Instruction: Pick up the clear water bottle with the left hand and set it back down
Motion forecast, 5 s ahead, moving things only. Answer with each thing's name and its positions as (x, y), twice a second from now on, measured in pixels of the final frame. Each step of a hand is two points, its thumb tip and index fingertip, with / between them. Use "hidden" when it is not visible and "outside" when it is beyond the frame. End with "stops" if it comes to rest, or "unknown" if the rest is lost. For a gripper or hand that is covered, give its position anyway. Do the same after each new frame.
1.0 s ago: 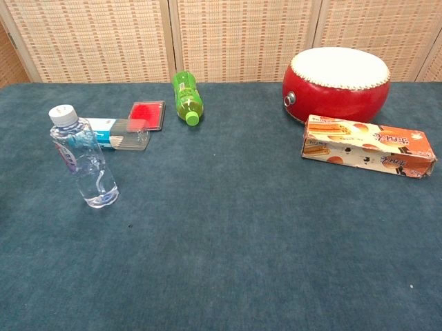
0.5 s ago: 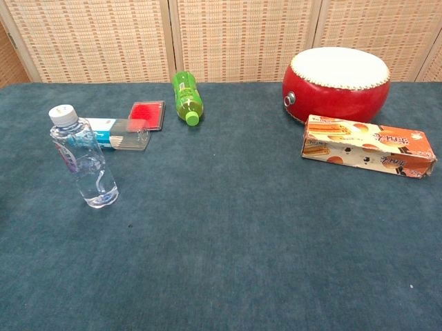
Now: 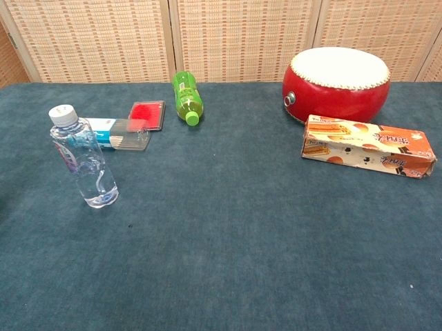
clear water bottle with white cap and red label: (85, 159) (85, 159) (90, 157) (93, 156) (87, 158) (75, 146) (23, 102) (15, 77) (12, 67) (7, 77) (24, 77)
left robot hand: outside (50, 169)/(43, 121) (70, 165)/(61, 121) (83, 168)/(74, 126) (89, 171)/(84, 130) (87, 145)/(83, 110) (42, 102)/(44, 73) (26, 66)/(20, 27) (5, 48)/(4, 9) (27, 81)/(24, 50) (17, 52)/(7, 10)

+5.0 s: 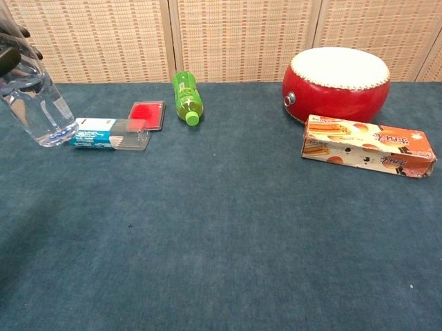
clear water bottle with white cap and red label: (24, 77) (14, 104) hidden (22, 97) (19, 89) (52, 131) (57, 140) (61, 149) (65, 148) (62, 165) (59, 169)
left robot hand: (17, 52)/(7, 10) (32, 99)/(32, 74) outside (30, 88)/(31, 58) (21, 78)/(23, 44) (64, 118)/(60, 94) (69, 128)/(64, 102) (75, 144)/(65, 99) (77, 142)/(67, 90) (80, 150)/(74, 94) (70, 135)/(68, 73)

